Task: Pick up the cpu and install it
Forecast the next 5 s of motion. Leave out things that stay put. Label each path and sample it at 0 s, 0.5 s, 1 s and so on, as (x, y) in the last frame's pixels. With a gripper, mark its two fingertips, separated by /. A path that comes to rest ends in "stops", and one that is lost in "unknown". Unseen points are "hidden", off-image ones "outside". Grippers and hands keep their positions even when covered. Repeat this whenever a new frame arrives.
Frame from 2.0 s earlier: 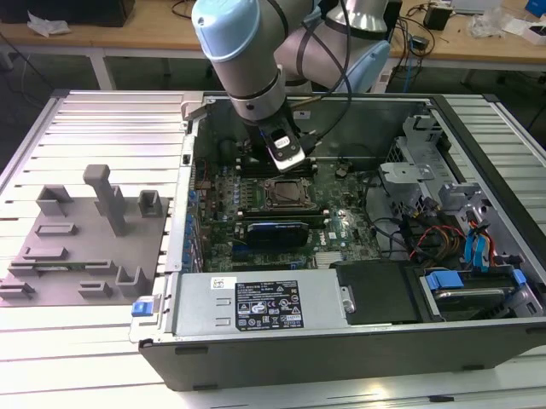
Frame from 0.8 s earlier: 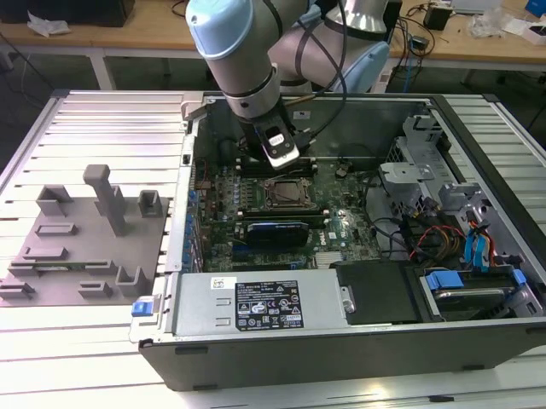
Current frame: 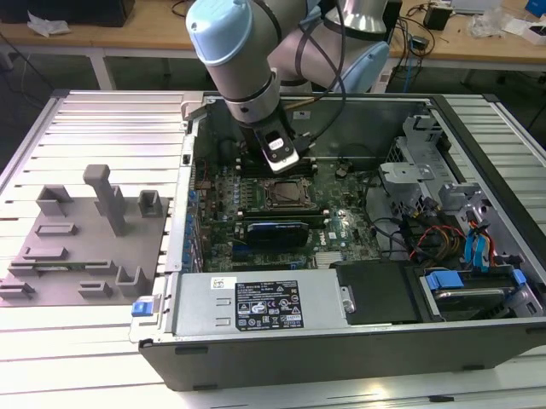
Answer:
gripper: (287, 175)/(287, 175) (287, 177)/(287, 177) (287, 178)/(287, 178) (288, 178)/(287, 178) (290, 178)/(289, 178) (292, 178)/(292, 178) (293, 178)/(293, 178) (294, 175)/(293, 175) (295, 163)/(295, 163) (295, 162)/(295, 162) (288, 167)/(288, 167)

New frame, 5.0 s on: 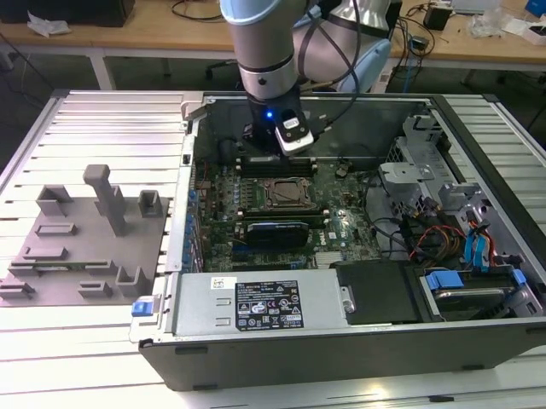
gripper: (288, 167)/(288, 167) (285, 169)/(284, 169) (286, 172)/(285, 172) (287, 176)/(286, 176) (287, 182)/(287, 182) (289, 187)/(288, 187) (293, 189)/(293, 189) stops

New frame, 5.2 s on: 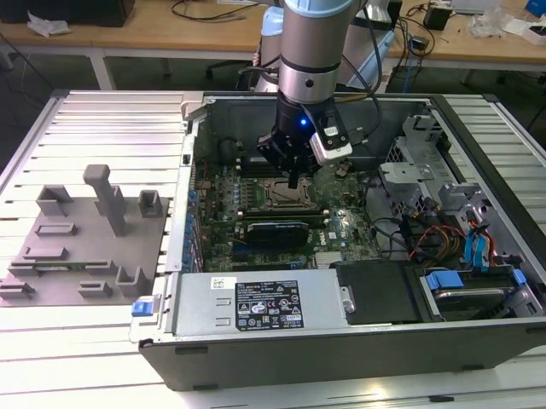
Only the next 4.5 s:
gripper: (293, 186)/(293, 186) (294, 188)/(293, 188) (294, 190)/(294, 190) (295, 194)/(294, 194) (295, 197)/(295, 197) (288, 199)/(288, 199) (287, 199)/(286, 199) (284, 200)/(284, 200) (280, 201)/(280, 201) (275, 202)/(275, 202)

